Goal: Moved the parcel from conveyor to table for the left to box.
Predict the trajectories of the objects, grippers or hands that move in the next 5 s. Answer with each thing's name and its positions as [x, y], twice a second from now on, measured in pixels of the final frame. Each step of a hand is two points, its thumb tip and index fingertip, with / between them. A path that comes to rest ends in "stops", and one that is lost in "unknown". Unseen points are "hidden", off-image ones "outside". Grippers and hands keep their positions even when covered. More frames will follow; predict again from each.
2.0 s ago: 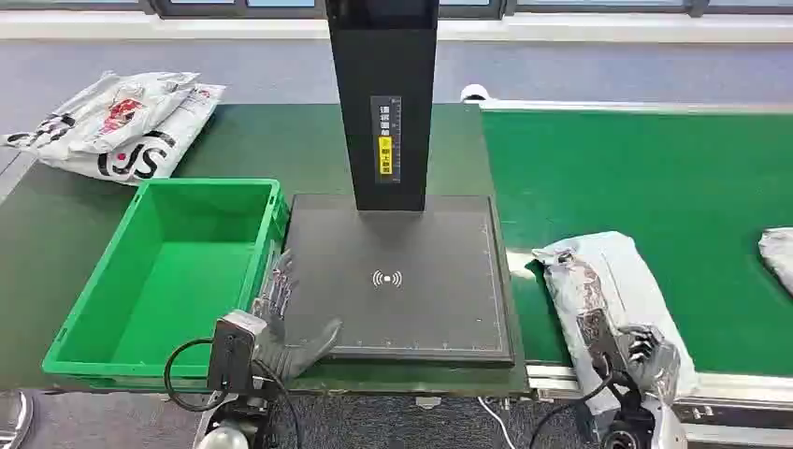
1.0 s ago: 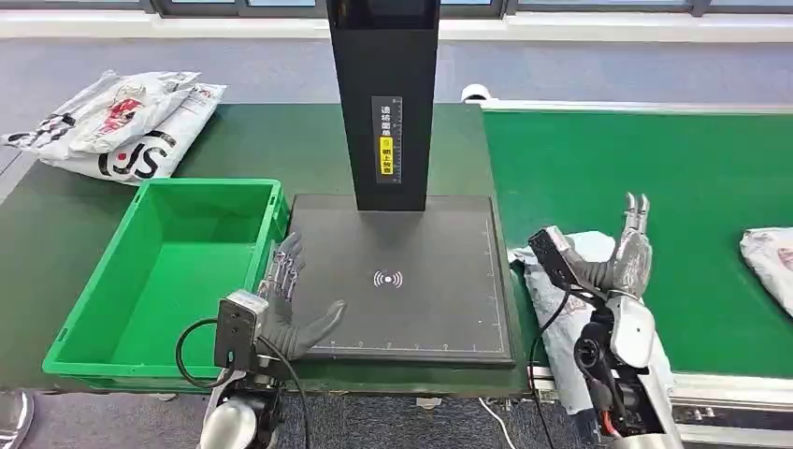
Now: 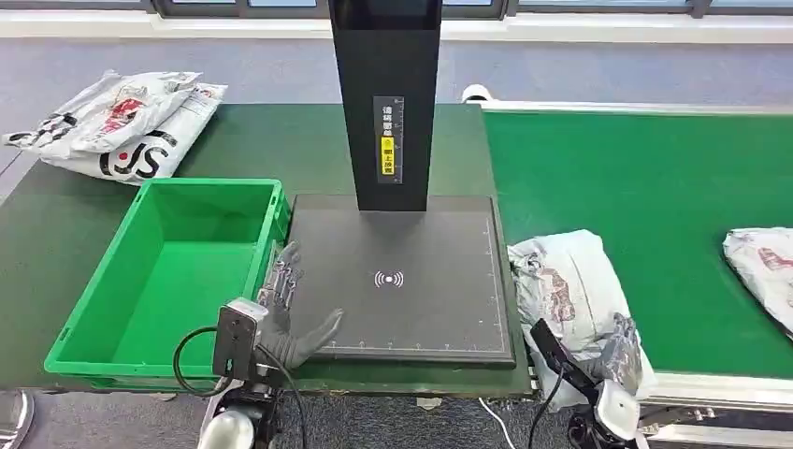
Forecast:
white plastic parcel with faded red print: [580, 315] [575, 313] [566, 303] [563, 282] [495, 228] [428, 174] [381, 239] [374, 272] [382, 286] [392, 292] [396, 294]
white plastic parcel with red print and dot: [768, 277] [765, 283] [763, 289] [759, 295] [753, 298] [748, 301] [742, 303] [735, 304] [729, 304] [722, 304] [716, 304]
left robot hand: [341, 313]/[296, 244] [339, 316]/[292, 248] [336, 319]/[288, 251] [335, 317]/[289, 249] [337, 303]/[291, 236] [338, 289]/[292, 222] [334, 282]/[286, 217] [328, 285]/[280, 221] [321, 290]/[270, 226] [312, 294]/[259, 230] [309, 289]/[252, 225]
right robot hand: [556, 335]/[618, 315] [563, 339]/[614, 320] [576, 333]/[608, 318] [579, 289]/[615, 273] [523, 237]/[559, 213] [467, 186]/[503, 153] [409, 229]/[434, 198] [390, 268]/[418, 211] [415, 268]/[466, 192] [463, 242]/[547, 157] [528, 234]/[662, 145]

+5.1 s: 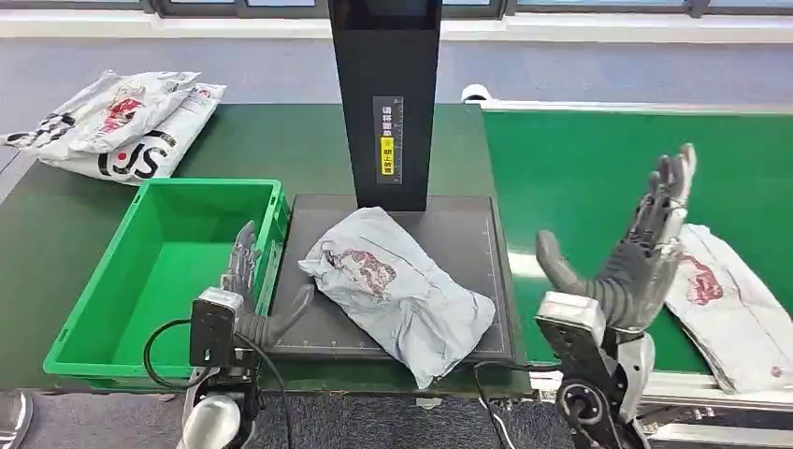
white plastic parcel with faded red print: [396, 294] [396, 294] [396, 294] [396, 296] [392, 292] [374, 278] [345, 236] [278, 160] [121, 128] [101, 226] [109, 261]
white plastic parcel with red print and dot: [715, 304] [709, 304] [702, 304] [695, 304] [686, 303] [676, 303] [667, 302] [657, 301] [647, 300] [637, 299] [627, 297]
white plastic parcel with dark red print: hidden hidden hidden hidden hidden hidden [788, 236] [786, 236] [784, 239] [781, 244] [779, 249]
left robot hand: [310, 287]/[252, 223] [399, 294]/[370, 214] [446, 305]/[433, 233] [455, 303]/[446, 250] [446, 308]/[437, 264] [420, 301]/[414, 268] [375, 246]/[362, 211] [280, 153]/[246, 112] [119, 123]/[66, 81] [113, 199]/[80, 165] [130, 228]/[105, 203]
right robot hand: [544, 234]/[689, 146] [563, 236]/[708, 160] [563, 231]/[707, 159] [561, 226]/[705, 156] [562, 223]/[705, 155] [563, 221]/[706, 153] [567, 228]/[707, 164] [574, 241]/[710, 186] [570, 243]/[701, 191] [562, 248]/[685, 193] [561, 248]/[685, 191]

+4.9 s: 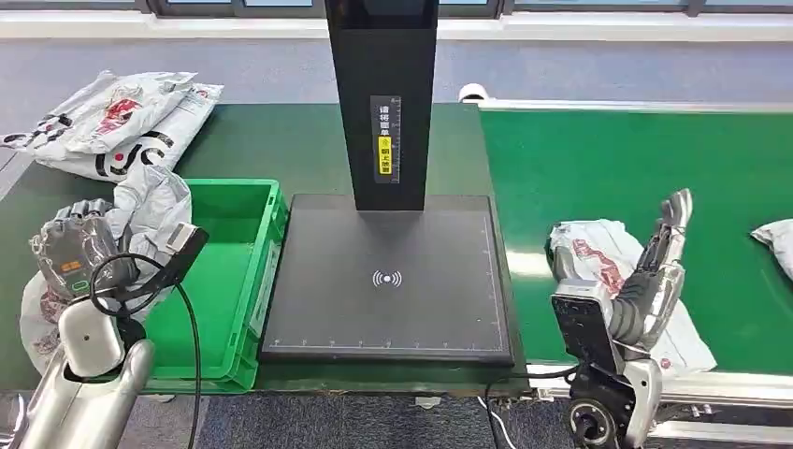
white plastic parcel with faded red print: [109, 260] [109, 263] [134, 300] [146, 305] stops
white plastic parcel with red print and dot: [629, 298] [619, 296] [611, 296] [601, 296] [592, 296] [583, 296] [575, 296] [568, 298] [564, 300] stops
white plastic parcel with dark red print: [779, 248] [777, 253] [774, 259] [772, 265] [769, 270] [766, 276] [762, 282] [757, 287] [751, 290] [746, 293] [740, 294]
left robot hand: [130, 227]/[104, 202] [131, 231]/[107, 205] [229, 248]/[174, 187] [268, 221]/[212, 161] [309, 223]/[255, 159] [336, 240]/[287, 173] [344, 255]/[295, 186] [347, 261]/[299, 192] [345, 262]/[297, 192] [342, 264]/[294, 190] [338, 264]/[292, 189]
right robot hand: [560, 248]/[685, 191] [563, 248]/[686, 191] [558, 247]/[678, 190] [551, 245]/[660, 197] [542, 253]/[641, 208] [537, 274]/[630, 232] [543, 304]/[631, 271] [556, 330]/[640, 308] [568, 342]/[635, 327] [575, 346]/[619, 334] [584, 338]/[610, 327]

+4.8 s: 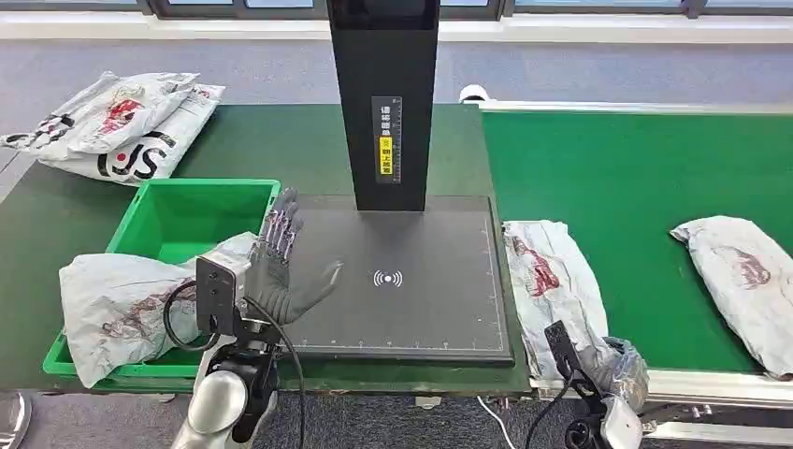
white plastic parcel with red print and dot: [559, 301] [563, 287] [562, 230] [547, 181] [480, 189] [423, 224] [393, 250] [381, 258] [387, 268] [396, 282] [396, 282]
white plastic parcel with dark red print: [742, 294] [736, 295] [730, 295] [725, 295] [720, 295] [714, 295] [707, 295] [700, 295] [694, 295] [686, 295] [677, 294]
left robot hand: [339, 264]/[292, 190] [336, 264]/[290, 189] [336, 263]/[290, 187] [337, 258]/[289, 182] [334, 240]/[282, 167] [327, 229]/[270, 157] [320, 224]/[262, 152] [314, 223]/[255, 153] [304, 231]/[241, 163] [306, 238]/[244, 167] [359, 264]/[321, 188]
right robot hand: [580, 349]/[608, 339] [590, 321]/[613, 309] [614, 264]/[631, 251] [615, 211]/[626, 197] [515, 196]/[524, 180] [434, 223]/[442, 204] [396, 252]/[403, 234] [387, 259]/[402, 232] [431, 251]/[495, 173] [542, 240]/[665, 141] [580, 235]/[716, 149]

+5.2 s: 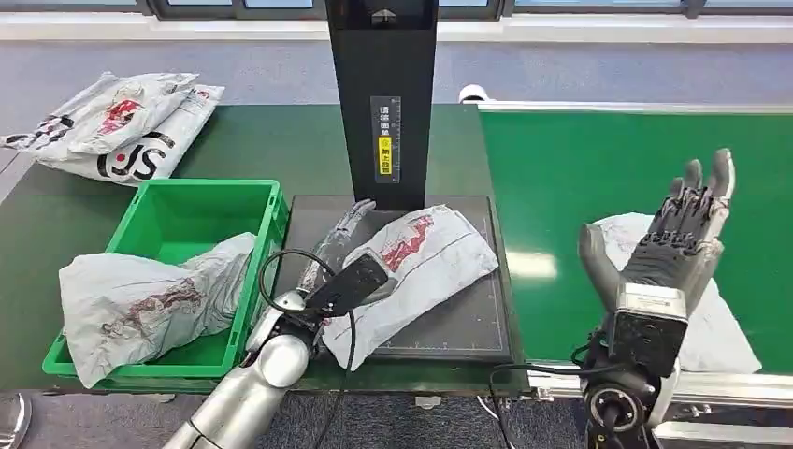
white plastic parcel with red print and dot: [396, 282] [396, 282] [396, 281] [391, 280] [379, 279] [291, 149] [109, 99] [84, 180] [109, 205] [151, 248] [160, 256]
white plastic parcel with dark red print: [673, 294] [663, 294] [653, 294] [645, 294] [636, 293] [626, 293] [616, 293] [606, 291] [596, 291] [587, 291] [578, 292]
left robot hand: [393, 283]/[372, 202] [434, 283]/[414, 228] [444, 306]/[430, 263] [428, 307]/[418, 269] [409, 298]/[396, 267] [301, 180]/[289, 141] [154, 120]/[109, 93] [134, 189]/[107, 160] [151, 208]/[131, 180] [228, 244]/[198, 205] [247, 244]/[214, 197]
right robot hand: [590, 228]/[725, 151] [571, 223]/[689, 155] [560, 213]/[670, 147] [555, 210]/[663, 144] [555, 210]/[662, 144] [543, 248]/[638, 201] [550, 284]/[636, 242] [560, 310]/[648, 284] [564, 314]/[653, 288] [558, 313]/[641, 287] [557, 334]/[630, 310]

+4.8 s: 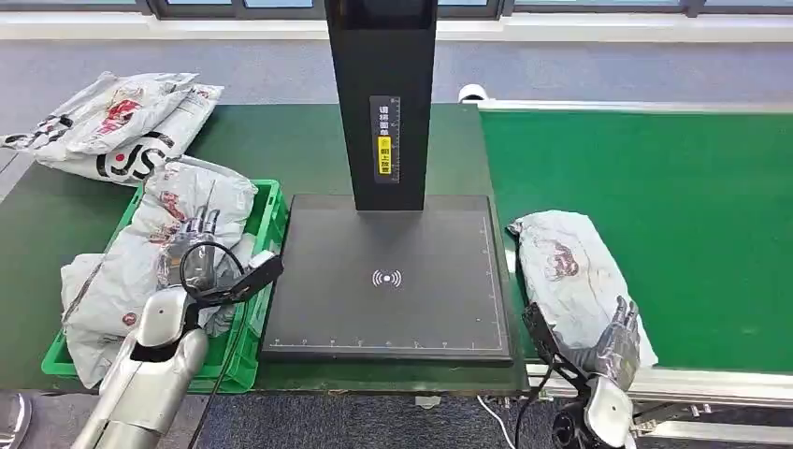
white plastic parcel with dark red print: [581, 291] [572, 293] [569, 293] [566, 293] [563, 295] [561, 299] [560, 300] [560, 300] [591, 187] [563, 122] [530, 129]
left robot hand: [248, 257]/[217, 211] [245, 226]/[211, 176] [262, 228]/[215, 168] [278, 231]/[220, 160] [289, 231]/[223, 152] [293, 229]/[223, 145] [294, 228]/[223, 144] [294, 228]/[223, 144] [311, 225]/[240, 138] [324, 218]/[253, 130] [326, 215]/[254, 128]
right robot hand: [551, 324]/[629, 300] [565, 349]/[632, 324] [569, 353]/[624, 332] [573, 357]/[616, 341] [577, 361]/[611, 349] [582, 365]/[613, 355] [584, 366]/[613, 357] [584, 366]/[613, 357] [614, 264]/[656, 246] [641, 190]/[692, 153] [646, 186]/[696, 141]

